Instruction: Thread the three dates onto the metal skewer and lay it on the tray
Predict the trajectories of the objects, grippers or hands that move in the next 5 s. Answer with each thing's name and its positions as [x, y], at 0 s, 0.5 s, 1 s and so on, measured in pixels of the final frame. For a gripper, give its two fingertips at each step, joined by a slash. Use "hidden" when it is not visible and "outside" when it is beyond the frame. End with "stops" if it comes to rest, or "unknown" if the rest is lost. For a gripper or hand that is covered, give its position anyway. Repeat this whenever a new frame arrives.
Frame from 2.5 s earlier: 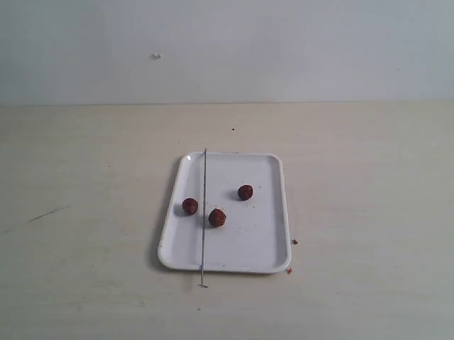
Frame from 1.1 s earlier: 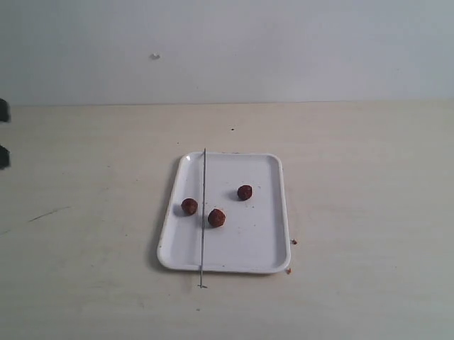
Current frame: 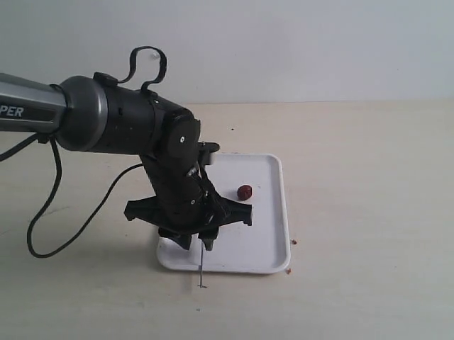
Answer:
thin metal skewer: [204, 217] [204, 217] [204, 217] [185, 176] [160, 196] [134, 217] [117, 230] [116, 227] [116, 226] [106, 224] [84, 228]
robot's left gripper: [191, 246]/[216, 247] [196, 245]/[220, 246] [200, 249]/[214, 249] [176, 206]/[178, 207] [77, 237]/[78, 239] [54, 234]/[55, 237] [55, 254]/[55, 257] [64, 256]/[65, 258] [72, 259]/[73, 262] [62, 264]/[63, 266] [39, 271]/[41, 273]
robot's right gripper: outside outside outside outside outside outside outside outside [328, 78]/[328, 74] [342, 113]/[342, 112] [274, 152]/[285, 146]

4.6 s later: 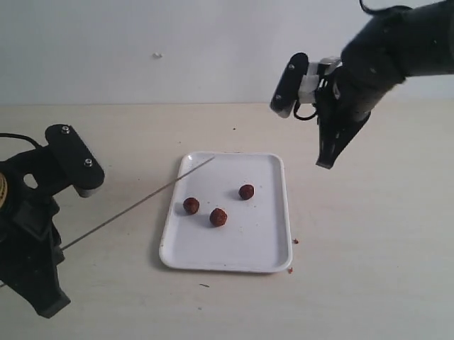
thin metal skewer: [104, 224] [79, 229] [82, 226] [82, 224] [83, 223] [83, 221] [114, 224] [145, 227] [160, 210] [163, 204] [168, 203]
dark red date: [245, 192] [245, 192] [245, 192] [247, 191] [248, 191] [249, 191] [237, 149] [226, 107] hidden hidden hidden
robot's left gripper: [58, 260]/[59, 262] [32, 275]/[34, 276] [36, 271]/[38, 273] [38, 270]/[39, 272] [39, 269]/[40, 271] [39, 269]/[41, 270] [95, 256]/[96, 257] [131, 269]/[133, 269] [149, 254]/[150, 254] [154, 247]/[155, 248] [160, 247]/[162, 248]
robot's right gripper: [329, 132]/[329, 132] [255, 172]/[277, 159] [235, 191]/[256, 177] [236, 198]/[256, 182] [239, 201]/[252, 190] [244, 197]/[253, 190] [239, 135]/[251, 130] [214, 110]/[227, 111] [194, 94]/[207, 98] [187, 90]/[199, 95] [183, 89]/[196, 95]

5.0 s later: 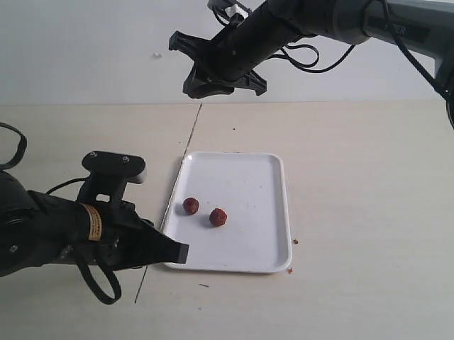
thin metal skewer: [168, 203] [165, 196] [167, 192] [164, 191] [163, 191] [165, 186] [168, 180] [176, 157] [187, 125] [182, 112] [118, 161]
dark red date: hidden hidden hidden hidden hidden hidden hidden hidden hidden [186, 94] [134, 143]
robot's left gripper: [160, 247]/[162, 248] [158, 241]/[160, 241] [161, 236]/[163, 236] [157, 237]/[159, 237] [156, 237]/[158, 238] [156, 237]/[158, 238] [160, 228]/[162, 229] [170, 203]/[172, 203] [185, 161]/[187, 161] [188, 153]/[189, 153] [114, 201]/[115, 201]
robot's right gripper: [183, 89]/[196, 95] [186, 89]/[198, 95] [185, 88]/[198, 94] [185, 87]/[197, 93] [185, 87]/[197, 92] [183, 86]/[195, 92] [183, 87]/[195, 93] [183, 85]/[195, 91] [183, 88]/[195, 93] [176, 88]/[208, 100] [231, 80]/[268, 67]

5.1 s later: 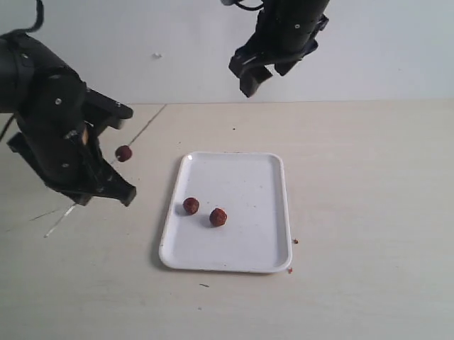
thin metal skewer: [106, 171] [55, 179] [55, 175] [55, 174] [56, 176] [72, 187] [118, 190] [165, 161] [163, 152] [153, 150] [156, 151]
dark red date: [123, 153] [65, 174] [65, 168] [65, 167] [68, 167] [90, 171] [139, 175] [179, 151] [176, 145] [166, 144] [168, 145]
dark red date: [190, 206] [190, 206] [190, 206] [190, 206] [197, 197] [213, 161] hidden hidden hidden hidden hidden
robot's left gripper: [86, 200]/[88, 201] [17, 224]/[19, 225] [20, 219]/[22, 220] [21, 219]/[23, 220] [21, 219]/[23, 220] [53, 227]/[55, 228] [96, 220]/[97, 222] [137, 183]/[138, 185] [117, 171]/[118, 172] [115, 176]/[116, 177] [122, 172]/[122, 173]
robot's right gripper: [244, 95]/[278, 76] [194, 188]/[221, 165] [177, 217]/[203, 192] [184, 218]/[205, 196] [191, 212]/[200, 202] [217, 150]/[228, 142] [257, 108]/[267, 109] [260, 93]/[269, 96] [262, 87]/[270, 93] [256, 83]/[264, 90] [237, 96]/[244, 102]

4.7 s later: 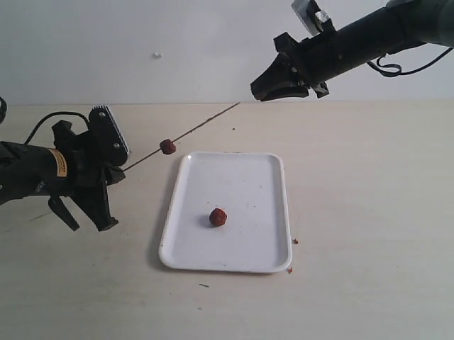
thin metal skewer: [155, 152] [157, 149] [157, 150] [155, 149] [154, 149] [157, 149] [161, 148] [169, 147] [180, 140] [178, 138] [150, 155]
dark red date: [167, 147] [168, 144] [168, 145] [166, 143] [165, 143] [168, 143] [172, 143] [179, 142] [189, 134] [186, 131] [161, 143]
dark red date: hidden hidden hidden hidden hidden hidden hidden hidden hidden [218, 99] [188, 110]
robot's left gripper: [120, 175]/[120, 177] [122, 172]/[122, 173] [121, 173]/[121, 175] [119, 176]/[120, 177] [118, 174]/[119, 176] [120, 175]/[121, 176] [127, 174]/[128, 175] [135, 175]/[136, 176] [147, 171]/[148, 172] [150, 166]/[151, 168] [134, 181]/[135, 182]
robot's right gripper: [251, 91]/[258, 97] [237, 97]/[244, 102] [237, 96]/[243, 101] [236, 96]/[243, 101] [235, 94]/[242, 99] [235, 94]/[242, 99] [235, 94]/[242, 99] [231, 95]/[238, 100] [220, 98]/[228, 103] [211, 102]/[235, 116] [240, 101]/[266, 101]

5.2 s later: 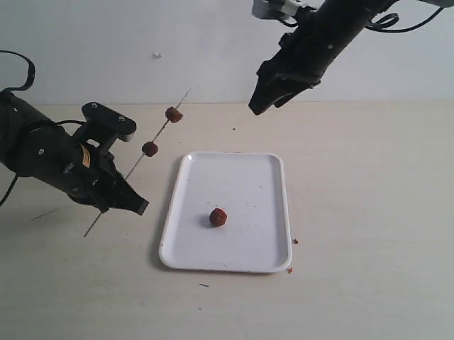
thin metal skewer: [138, 163] [99, 173] [98, 167] [100, 165] [100, 165] [102, 165] [111, 164] [151, 162] [181, 162] stops
dark red date: [150, 149] [114, 154] [112, 151] [112, 150] [113, 149] [115, 150] [125, 150] [164, 153] [192, 156] [192, 156] [189, 154]
dark red date: [174, 115] [138, 122] [136, 119] [136, 117] [137, 117] [139, 118] [151, 119] [198, 126] [230, 132] [229, 131] [226, 127]
dark red date: [218, 217] [218, 217] [218, 217] hidden hidden hidden [248, 133] [270, 109] [269, 104] [266, 98] [265, 91]
robot's left gripper: [118, 198]/[120, 198] [85, 204]/[86, 204] [81, 198]/[83, 199] [83, 196]/[84, 197] [83, 196]/[85, 197] [83, 199]/[84, 200] [92, 195]/[94, 196] [120, 185]/[121, 186] [147, 188]/[147, 189] stops
robot's right gripper: [250, 112]/[271, 106] [209, 178]/[223, 152] [215, 229]/[228, 203] [213, 235]/[226, 210] [215, 229]/[224, 216] [222, 214]/[232, 203] [235, 134]/[246, 137] [262, 112]/[271, 118] [258, 104]/[267, 112] [252, 87]/[259, 98] [254, 89]/[262, 99]

